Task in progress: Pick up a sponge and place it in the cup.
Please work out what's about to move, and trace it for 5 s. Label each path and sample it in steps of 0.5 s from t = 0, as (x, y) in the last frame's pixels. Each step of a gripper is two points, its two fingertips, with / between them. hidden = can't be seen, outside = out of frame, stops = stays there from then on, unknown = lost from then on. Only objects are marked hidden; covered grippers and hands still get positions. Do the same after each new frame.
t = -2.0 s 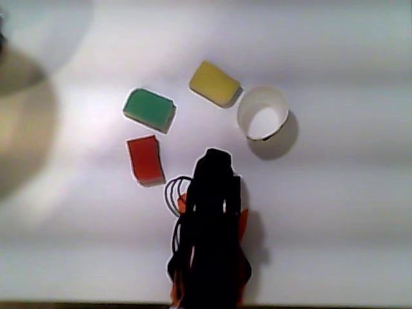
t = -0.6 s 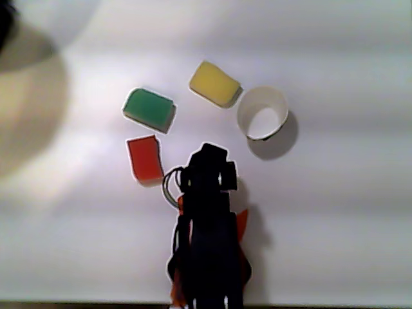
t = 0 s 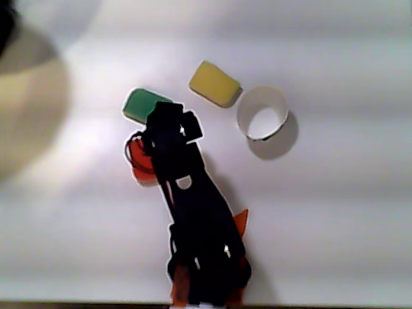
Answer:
red sponge: (145, 160) (145, 160) (145, 160) (145, 160) (145, 160) hidden hidden hidden (136, 153) (161, 123) (228, 90)
black robot gripper: (173, 134)/(176, 142) (144, 139)/(148, 147) (144, 143)/(151, 153) (118, 149)/(138, 166) (117, 156)/(148, 171) (125, 157)/(155, 170) (130, 157)/(157, 167) (131, 154)/(150, 163) (132, 151)/(143, 158) (158, 119)/(164, 127) (226, 87)/(229, 95)

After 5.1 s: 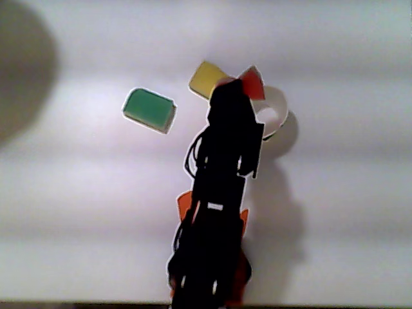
red sponge: (239, 88) (249, 99) (253, 102) hidden hidden (256, 113) stops
black robot gripper: (238, 84)/(240, 93) (246, 96)/(249, 104) (251, 98)/(253, 107) (250, 98)/(256, 117) (248, 94)/(253, 111) (232, 106)/(233, 113) (222, 116)/(221, 122) (220, 117)/(220, 122) (218, 157)/(218, 164) (218, 161)/(218, 169) (218, 161)/(218, 169)

